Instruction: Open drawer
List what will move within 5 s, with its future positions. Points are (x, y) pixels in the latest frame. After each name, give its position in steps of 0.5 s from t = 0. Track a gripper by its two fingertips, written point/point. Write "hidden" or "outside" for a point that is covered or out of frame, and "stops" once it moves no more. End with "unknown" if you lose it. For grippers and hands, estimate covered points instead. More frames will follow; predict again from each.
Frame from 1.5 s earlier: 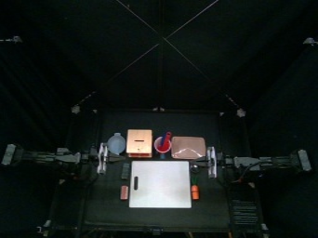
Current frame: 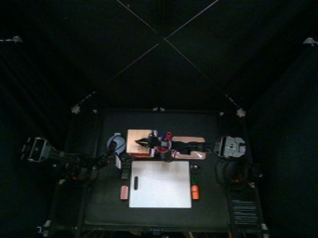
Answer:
wooden drawer with red front: (140, 149) (140, 149) (140, 149) (140, 149) (140, 149) (140, 149) (141, 152) (142, 158) (142, 163) (142, 166) (141, 166)
robot's left gripper: (134, 158)/(134, 158) (138, 158)/(139, 158) (136, 158)/(142, 159) (136, 157)/(143, 157) (136, 155)/(143, 154) (138, 154)/(143, 154) (141, 165)/(146, 166) (140, 171)/(145, 172) (138, 178)/(143, 179) (140, 178)/(144, 179) (139, 177)/(146, 178)

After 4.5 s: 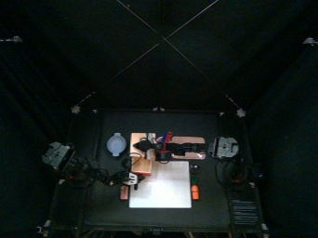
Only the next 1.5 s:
robot's left gripper: (140, 178)/(144, 179) (139, 176)/(146, 178) (134, 179)/(140, 181) (130, 175)/(130, 182)

